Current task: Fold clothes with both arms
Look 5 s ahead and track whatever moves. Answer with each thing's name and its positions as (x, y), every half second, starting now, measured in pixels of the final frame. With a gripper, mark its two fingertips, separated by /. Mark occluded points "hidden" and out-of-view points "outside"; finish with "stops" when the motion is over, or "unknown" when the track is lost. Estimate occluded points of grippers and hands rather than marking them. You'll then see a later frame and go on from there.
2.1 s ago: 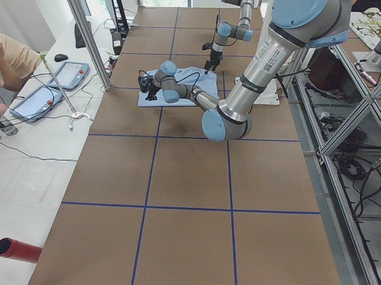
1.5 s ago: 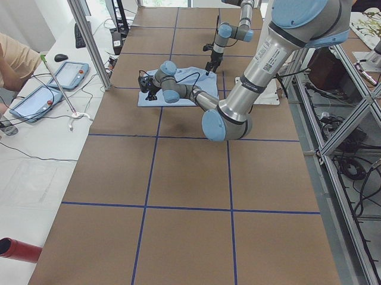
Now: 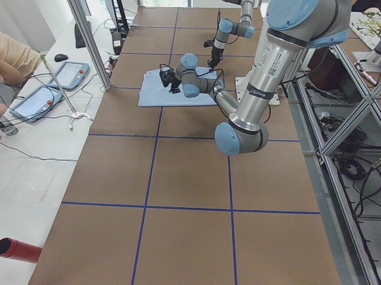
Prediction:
robot's left gripper: (170, 92)/(168, 85) (203, 96)/(199, 90) (217, 100)/(213, 94) (220, 102)/(216, 96) (221, 103)/(218, 97) (221, 103)/(218, 98) (222, 104)/(219, 99) (223, 103)/(220, 100) (221, 101)/(221, 101) (222, 96)/(222, 96) (226, 89)/(226, 89)
robot's right gripper: (210, 72)/(211, 72) (211, 71)/(211, 71) (211, 71)/(211, 70) (211, 71)/(211, 71) (211, 71)/(211, 71) (211, 71)/(211, 71) (211, 71)/(211, 71) (211, 71)/(211, 71) (211, 71)/(211, 71) (212, 69)/(213, 69) (216, 62)/(217, 62)

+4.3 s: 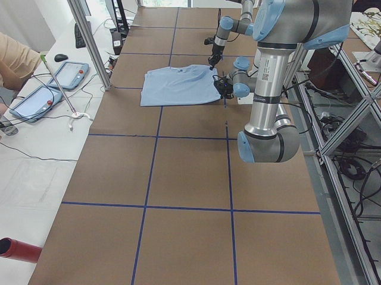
light blue shirt: (180, 86) (181, 85) (181, 85) (179, 84) (175, 85) (171, 85) stops
robot's left gripper: (221, 98)/(221, 98) (225, 91)/(225, 91) (216, 85)/(215, 85) (195, 86)/(195, 86) (177, 88)/(177, 88) (157, 94)/(157, 93) (140, 107)/(138, 97) (138, 115)/(140, 102) (126, 139)/(134, 124) (114, 168)/(126, 151) (126, 175)/(137, 157)
robot's right gripper: (211, 70)/(211, 70) (216, 65)/(217, 65) (210, 58)/(210, 58) (191, 57)/(191, 57) (173, 62)/(174, 62) (160, 67)/(160, 67) (144, 61)/(149, 58) (144, 42)/(149, 38) (149, 12)/(152, 8) (169, 2)/outside (178, 3)/outside

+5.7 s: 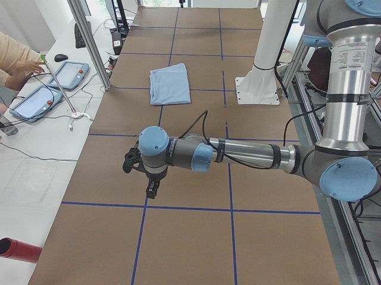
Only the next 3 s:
robot's left gripper: (154, 194)/(161, 174) (158, 193)/(164, 172) (156, 194)/(163, 174) (153, 200)/(161, 180) (152, 198)/(160, 178) (161, 203)/(168, 183) (175, 206)/(179, 185)

